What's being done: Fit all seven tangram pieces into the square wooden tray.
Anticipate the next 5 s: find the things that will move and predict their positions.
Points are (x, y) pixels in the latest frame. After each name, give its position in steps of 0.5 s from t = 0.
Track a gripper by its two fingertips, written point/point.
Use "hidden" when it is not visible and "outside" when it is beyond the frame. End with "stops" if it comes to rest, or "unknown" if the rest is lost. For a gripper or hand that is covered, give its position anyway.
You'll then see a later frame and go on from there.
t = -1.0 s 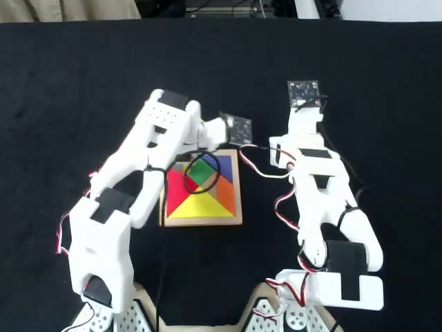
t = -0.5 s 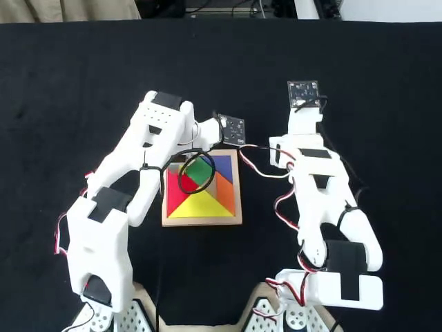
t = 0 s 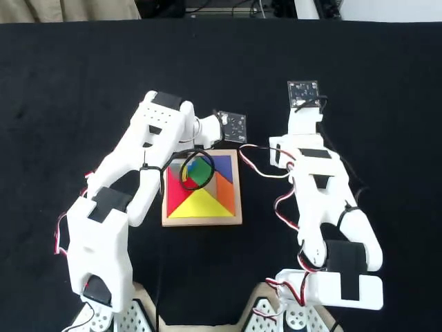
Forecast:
left gripper: (178, 178)/(184, 181) (175, 171)/(183, 174) (151, 155)/(171, 154) (112, 141)/(148, 140) (81, 144)/(127, 147) (86, 162)/(128, 163) (95, 182)/(133, 184) (106, 204)/(140, 208) (113, 217)/(144, 222) stops
right gripper: (291, 141)/(298, 141) (291, 141)/(298, 141) (291, 141)/(298, 141) (296, 130)/(303, 130) (300, 121)/(308, 121) (289, 147)/(295, 148) (286, 175)/(292, 177) (289, 206)/(295, 207) (290, 224)/(296, 225) stops

